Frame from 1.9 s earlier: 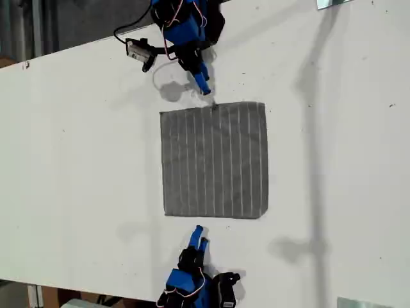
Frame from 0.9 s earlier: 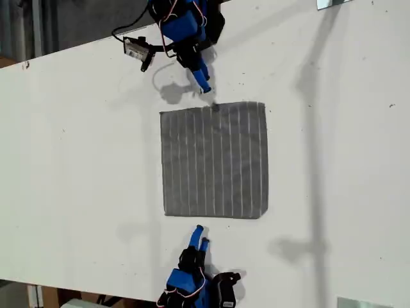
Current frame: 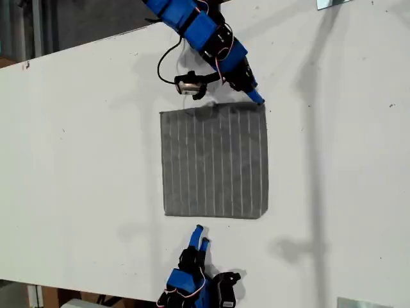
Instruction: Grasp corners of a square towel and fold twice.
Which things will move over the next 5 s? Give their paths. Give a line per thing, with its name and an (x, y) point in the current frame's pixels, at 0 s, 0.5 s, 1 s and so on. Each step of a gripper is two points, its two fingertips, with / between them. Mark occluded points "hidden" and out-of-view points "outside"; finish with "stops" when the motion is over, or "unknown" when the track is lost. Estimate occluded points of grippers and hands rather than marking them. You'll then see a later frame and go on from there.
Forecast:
left gripper: (261, 103)/(256, 87) (269, 121)/(259, 105) (261, 112)/(252, 99) (255, 112)/(248, 99) (258, 114)/(251, 105) (256, 118)/(252, 111) (255, 120)/(253, 116) (255, 121)/(253, 116) (255, 120)/(253, 116) stops
right gripper: (200, 227)/(206, 239) (200, 227)/(206, 239) (200, 227)/(206, 239) (200, 227)/(206, 239) (200, 227)/(206, 239) (205, 224)/(212, 235) (213, 221)/(220, 234) (230, 214)/(234, 232) (250, 205)/(252, 224) (258, 203)/(259, 217) (254, 207)/(253, 211)

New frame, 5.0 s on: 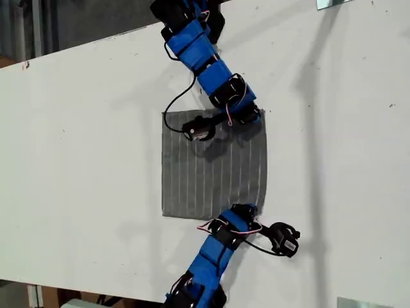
gray striped towel: (214, 164) (208, 162) (190, 164) (185, 162) (184, 163) (183, 162) (183, 163) (183, 163) (183, 164) (184, 167) (183, 171)
left gripper: (258, 118)/(256, 115) (240, 117)/(239, 114) (199, 116)/(199, 113) (183, 116)/(182, 113) (174, 119)/(173, 115) (178, 115)/(177, 112) (186, 115)/(186, 111) (188, 117)/(185, 100) (190, 113)/(186, 94) (193, 118)/(190, 98) (194, 126)/(192, 110)
right gripper: (254, 207)/(253, 211) (242, 209)/(241, 213) (198, 209)/(197, 214) (183, 209)/(182, 213) (176, 208)/(176, 213) (180, 207)/(179, 212) (186, 208)/(186, 213) (188, 200)/(188, 217) (186, 215)/(188, 235) (186, 225)/(190, 244) (188, 225)/(192, 243)

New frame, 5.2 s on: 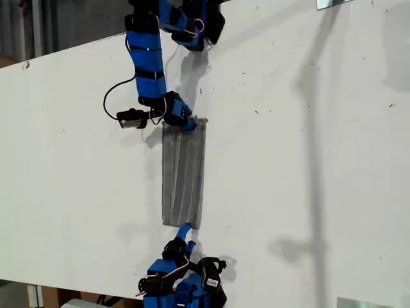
gray striped towel: (183, 173) (182, 159) (179, 137) (179, 133) (179, 133) (179, 130) (179, 129) (180, 131) (181, 134) (183, 138) (192, 153)
left gripper: (193, 128)/(192, 115) (190, 113)/(189, 107) (185, 89)/(186, 84) (179, 86)/(180, 81) (176, 94)/(180, 85) (176, 96)/(185, 74) (179, 96)/(188, 71) (180, 98)/(189, 74) (180, 102)/(189, 78) (181, 107)/(189, 83) (184, 123)/(190, 98)
right gripper: (188, 225)/(193, 243) (188, 224)/(193, 241) (190, 221)/(194, 239) (191, 218)/(195, 236) (193, 217)/(196, 235) (193, 216)/(197, 234) (194, 216)/(198, 234) (195, 216)/(198, 233) stops

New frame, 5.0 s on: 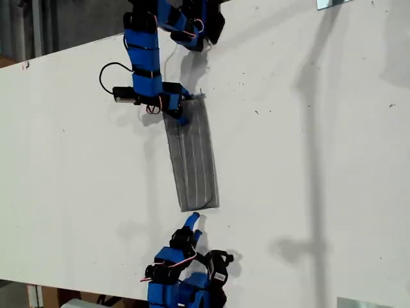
gray striped towel: (192, 153) (192, 153) (192, 153) (192, 153) (192, 151) (193, 149) (193, 143) (193, 135) (194, 143) (194, 151) (193, 152)
left gripper: (184, 123)/(190, 98) (184, 116)/(188, 89) (187, 116)/(189, 93) (188, 115)/(188, 99) (187, 113)/(187, 101) (187, 111)/(187, 103) (184, 104)/(184, 97) (179, 96)/(179, 89) (178, 116)/(178, 111) (177, 135)/(177, 130) (176, 136)/(176, 131)
right gripper: (197, 214)/(200, 232) (197, 213)/(200, 230) (198, 214)/(200, 232) (198, 219)/(201, 237) (200, 223)/(203, 238) (201, 227)/(206, 239) (204, 229)/(207, 239) (208, 230)/(208, 239) (209, 230)/(209, 237) stops

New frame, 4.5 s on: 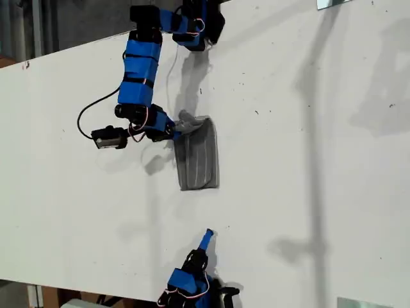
gray striped towel: (194, 151) (193, 152) (192, 153) (191, 145) (190, 137) (189, 129) (192, 136) stops
left gripper: (177, 135)/(177, 130) (177, 136)/(177, 131) (176, 137)/(176, 131) (176, 131)/(175, 126) (176, 123)/(175, 119) (176, 118)/(175, 114) (181, 137)/(179, 133) (179, 150)/(173, 138) (166, 132)/(163, 113) (172, 99)/(176, 86) (174, 96)/(181, 82)

